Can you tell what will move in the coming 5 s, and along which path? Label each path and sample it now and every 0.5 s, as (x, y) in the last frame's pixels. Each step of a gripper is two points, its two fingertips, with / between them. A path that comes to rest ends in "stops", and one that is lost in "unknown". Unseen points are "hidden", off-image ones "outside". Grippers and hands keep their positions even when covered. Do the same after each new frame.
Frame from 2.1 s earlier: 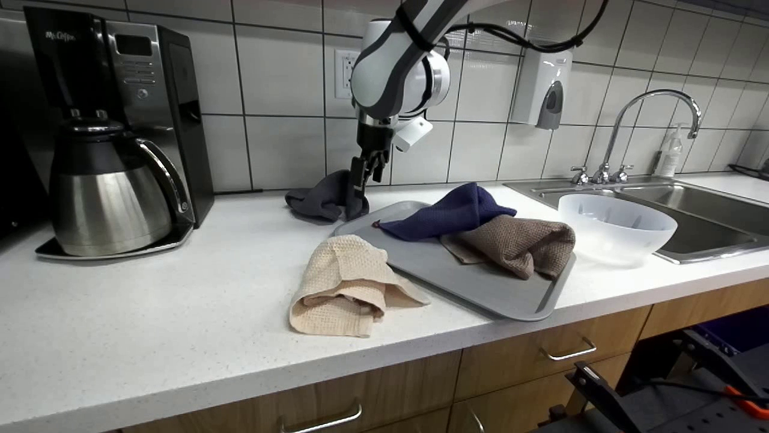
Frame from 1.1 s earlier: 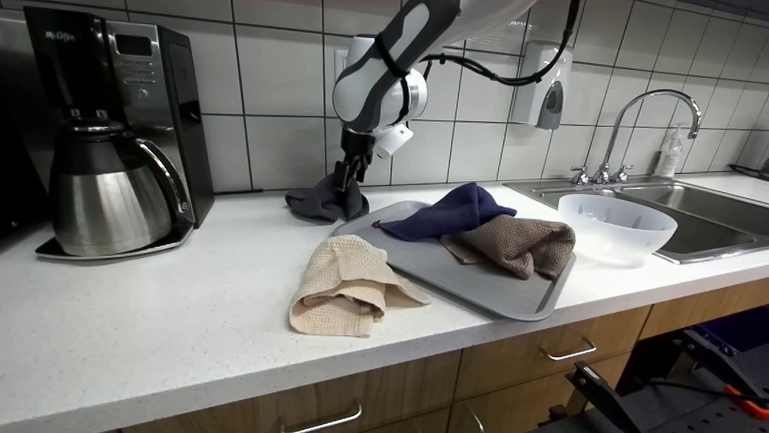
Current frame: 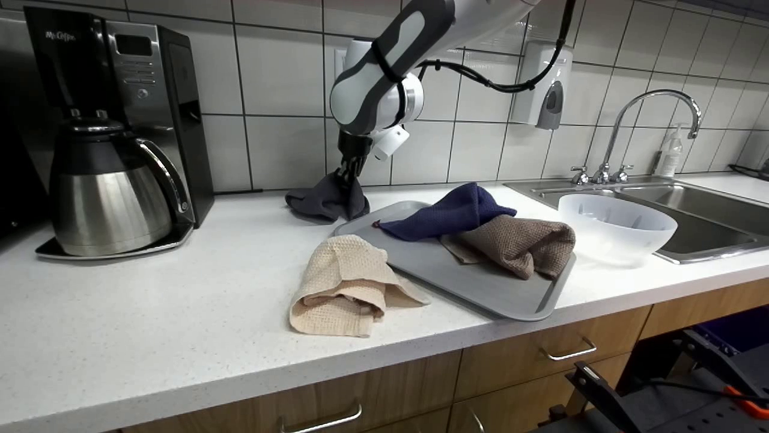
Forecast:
dark gray towel: (329, 198) (329, 196) (339, 190) (355, 183) (373, 176) (385, 171) (398, 167) (419, 162) (429, 172) (421, 193) (421, 207)
gripper: (347, 193)/(347, 194) (345, 186)/(345, 187) (351, 175)/(351, 175) (369, 167)/(369, 167) (391, 154)/(390, 154) (403, 148)/(403, 149) (412, 144)/(412, 144) (432, 123)/(431, 124) (439, 132)/(439, 133) (428, 158)/(428, 159) (429, 177)/(429, 178)

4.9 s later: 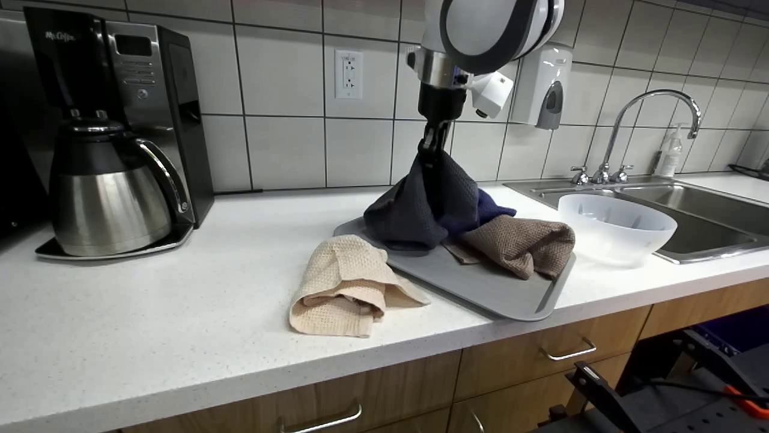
dark gray towel: (421, 206) (421, 212) (421, 219) stops
gripper: (428, 175)/(428, 176) (432, 194)/(431, 195) (431, 212)/(431, 213) (435, 212)/(431, 220) (434, 189)/(426, 206) (437, 171)/(428, 189) (435, 161)/(426, 180) (440, 157)/(431, 177) (440, 158)/(431, 177) (427, 158)/(415, 179) (401, 162)/(383, 183)

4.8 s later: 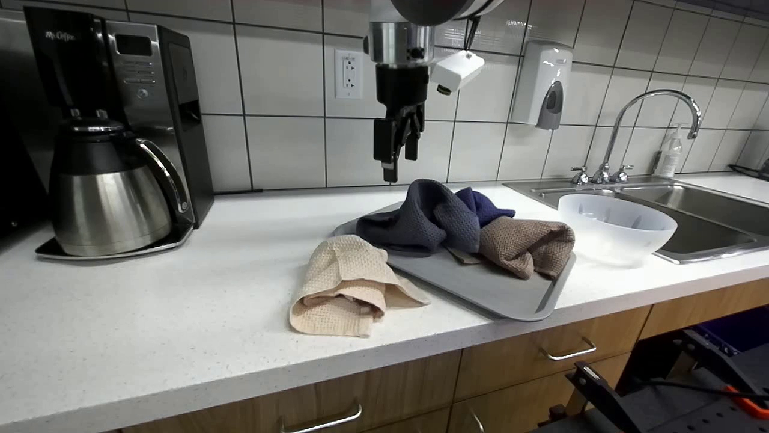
gripper: (409, 159)/(393, 180) (396, 168)/(375, 190) (396, 174)/(369, 195) (394, 188)/(361, 210) (383, 201)/(346, 224) (372, 218)/(329, 241) (368, 229)/(320, 250) (372, 237)/(321, 257) stops

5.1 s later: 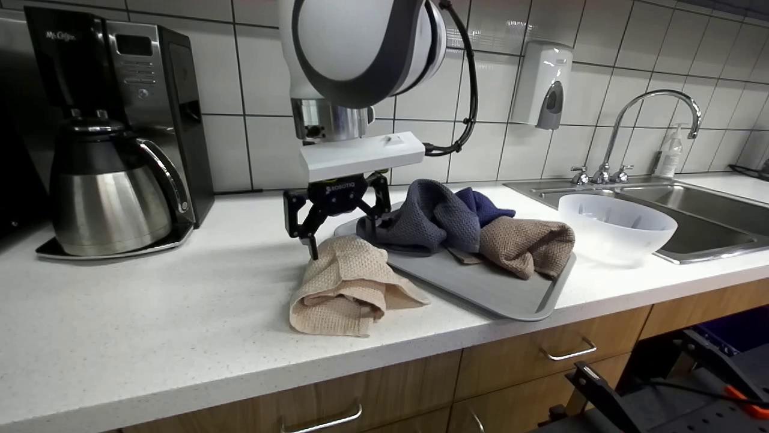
beige waffle towel: (348, 287) (348, 288) (348, 291) (349, 294) (347, 295) (336, 295) (329, 284) (334, 264) (374, 247) (416, 239) (451, 239)
gripper: (368, 239)/(316, 256) (366, 244)/(314, 260) (368, 260)/(315, 278) (368, 268)/(318, 285) (351, 277)/(329, 285) (335, 277)/(328, 279) (322, 259)/(315, 261) (326, 238)/(319, 240) (358, 220)/(351, 223) (398, 219)/(393, 222) (437, 224)/(432, 226)

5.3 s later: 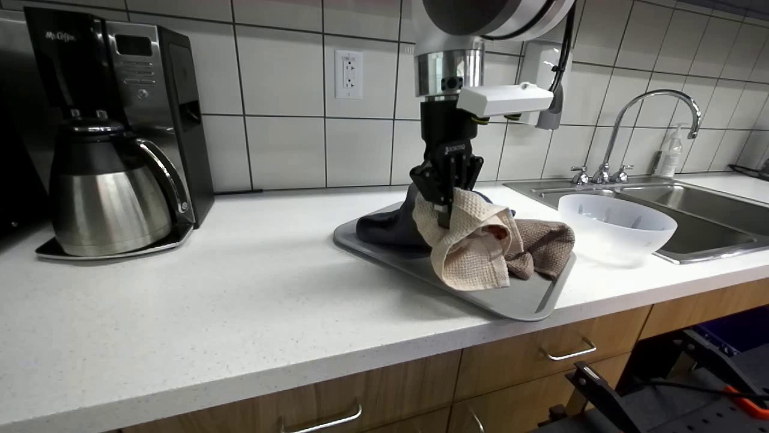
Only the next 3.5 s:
beige waffle towel: (466, 239) (483, 243) (491, 254) (489, 263) stops
gripper: (450, 224)/(446, 226) (468, 226)/(464, 228) (476, 239)/(472, 241) (484, 241)/(468, 251) (488, 213)/(452, 228) (497, 190)/(453, 203) (518, 180)/(468, 191) (549, 173)/(495, 185)

